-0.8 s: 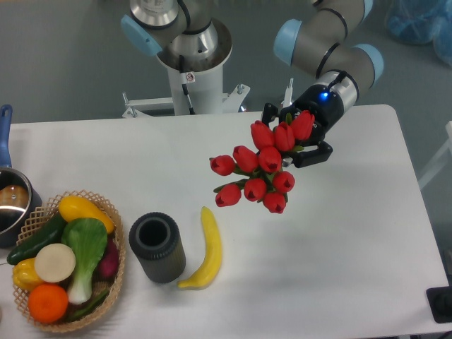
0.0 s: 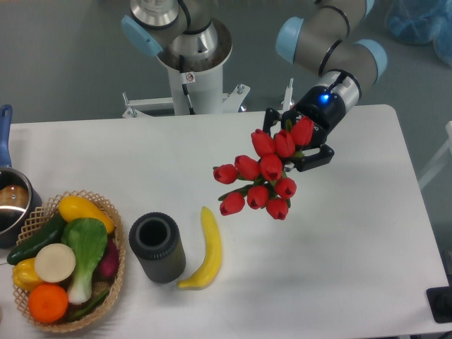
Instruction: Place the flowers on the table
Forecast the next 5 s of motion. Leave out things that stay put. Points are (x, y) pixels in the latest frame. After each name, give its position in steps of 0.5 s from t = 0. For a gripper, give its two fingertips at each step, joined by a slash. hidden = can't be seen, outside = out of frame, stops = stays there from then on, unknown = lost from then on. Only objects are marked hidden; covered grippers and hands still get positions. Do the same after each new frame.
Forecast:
red tulip bouquet: (271, 162) (276, 182) (281, 201) (284, 212) (280, 220) (278, 225) (277, 227) (275, 229) stops
gripper: (273, 176)/(259, 166) (269, 195)/(255, 186) (281, 214)/(268, 205) (287, 224)/(275, 215) (277, 232)/(267, 223) (277, 238)/(264, 226) (280, 240)/(263, 224) (283, 242)/(261, 220) (291, 242)/(262, 214) (332, 212)/(297, 188) (375, 172)/(334, 154)

